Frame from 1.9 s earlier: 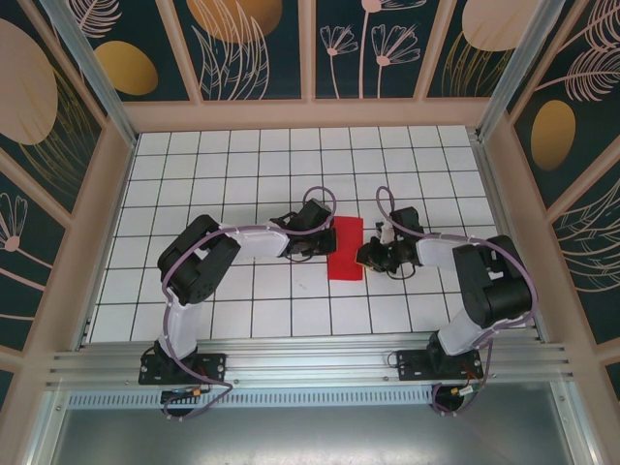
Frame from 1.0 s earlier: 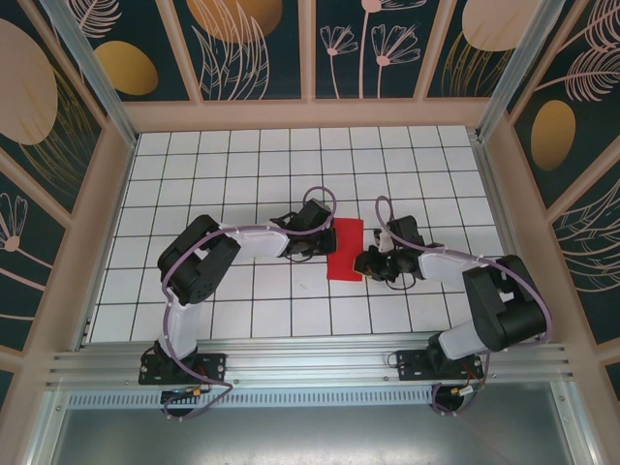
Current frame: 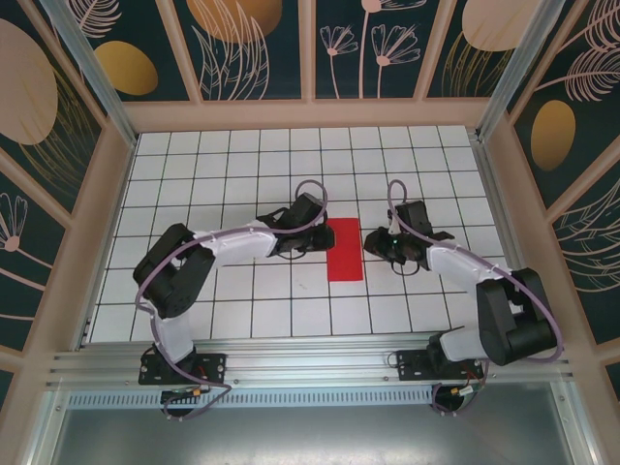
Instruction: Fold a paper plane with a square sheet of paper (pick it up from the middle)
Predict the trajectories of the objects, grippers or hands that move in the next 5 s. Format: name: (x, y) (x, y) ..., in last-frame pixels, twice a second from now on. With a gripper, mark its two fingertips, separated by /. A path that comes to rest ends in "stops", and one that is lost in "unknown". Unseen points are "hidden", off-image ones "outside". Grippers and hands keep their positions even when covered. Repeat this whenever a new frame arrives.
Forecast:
red folded paper: (344, 250) (344, 250) (344, 250) (344, 250) (344, 250) (344, 249) (344, 249) (343, 249) (331, 257) (328, 260) (327, 261)
robot's left gripper: (325, 241)/(331, 241) (311, 249)/(322, 246) (316, 254)/(327, 249) (319, 255)/(330, 250) (322, 254)/(333, 249) (328, 252)/(335, 249) (334, 245)/(341, 241) (336, 238)/(336, 238) (327, 243)/(327, 243) (320, 251)/(320, 251) (320, 251)/(320, 251)
robot's right gripper: (366, 246)/(372, 248) (358, 246)/(365, 248) (355, 243)/(360, 245) (356, 246)/(361, 248) (358, 249)/(362, 251) (357, 249)/(362, 251) (357, 249)/(362, 251) (356, 248)/(362, 250) (352, 243)/(361, 246) (330, 266)/(343, 264) (313, 293)/(328, 281)

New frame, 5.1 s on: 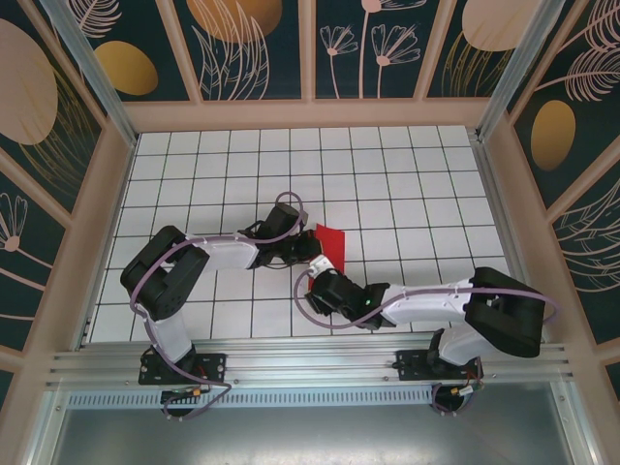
robot's left gripper: (320, 251)/(320, 251) (321, 250)/(321, 250) (312, 250)/(322, 246) (295, 246)/(299, 245) (301, 261)/(301, 261) (301, 269)/(301, 269) stops
robot's right gripper: (312, 292)/(328, 280) (320, 281)/(324, 278) (321, 275)/(322, 275) (317, 269)/(317, 269) (314, 272)/(314, 272) (315, 271)/(315, 271) (321, 268)/(321, 268) (325, 266)/(325, 266) stops

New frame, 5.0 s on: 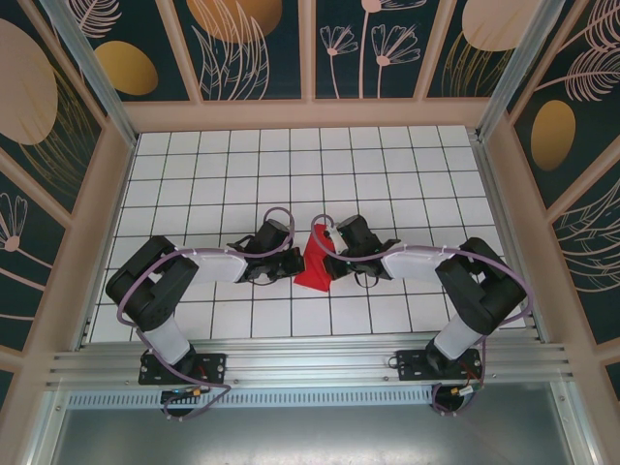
robot's left gripper: (302, 267)/(302, 267) (302, 267)/(302, 267) (302, 267)/(302, 267) (302, 267)/(302, 267) (302, 267)/(302, 267) (300, 266)/(302, 266) (307, 250)/(309, 249) (315, 253)/(317, 252) (314, 259)/(315, 258) stops

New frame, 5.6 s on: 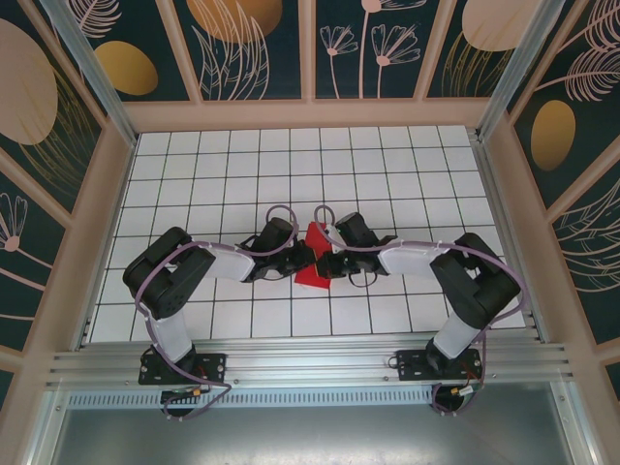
robot's left gripper: (314, 260)/(314, 259) (314, 260)/(314, 259) (313, 260)/(314, 259) (313, 259)/(314, 259) (313, 259)/(314, 259) (313, 259)/(314, 259) (313, 259)/(314, 259) (313, 259)/(314, 259) (313, 259)/(314, 259) (313, 259)/(314, 259) (314, 248)/(317, 247)
robot's right gripper: (318, 271)/(318, 271) (320, 274)/(321, 274) (320, 281)/(322, 281) (323, 281)/(324, 281) (320, 282)/(322, 282) (325, 282)/(327, 282) (325, 284)/(327, 285) (328, 288)/(330, 288) (329, 279)/(331, 280) (322, 279)/(324, 279) (321, 279)/(323, 279)

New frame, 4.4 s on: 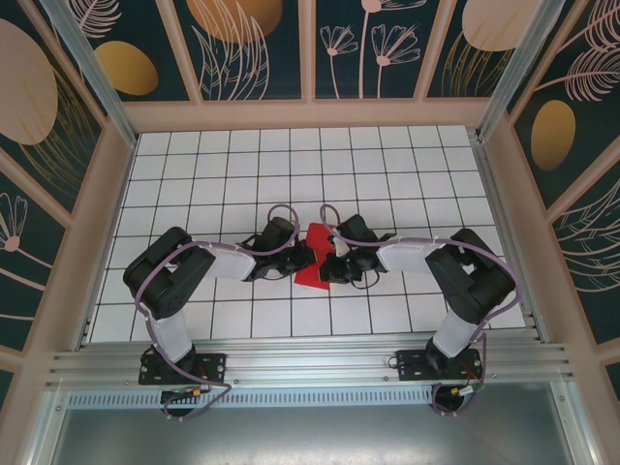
robot's left gripper: (313, 259)/(314, 259) (312, 251)/(316, 249) (315, 256)/(317, 254) (315, 256)/(317, 255) (309, 251)/(312, 250) (296, 240)/(300, 238) (313, 242)/(314, 242) (315, 254)/(315, 254) stops

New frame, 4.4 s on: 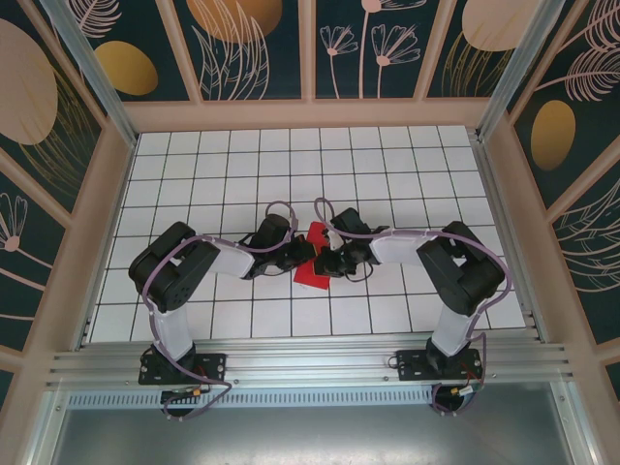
robot's left gripper: (314, 254)/(314, 254) (314, 254)/(314, 254) (314, 254)/(314, 254) (314, 253)/(314, 253) (310, 239)/(316, 236) (309, 251)/(309, 251) (315, 256)/(315, 255) stops
robot's right gripper: (316, 273)/(318, 273) (319, 280)/(321, 281) (323, 283)/(325, 284) (326, 287)/(329, 287) (338, 260)/(345, 261) (334, 258)/(346, 262) (328, 262)/(342, 267) (325, 260)/(336, 265) (323, 260)/(332, 264) stops

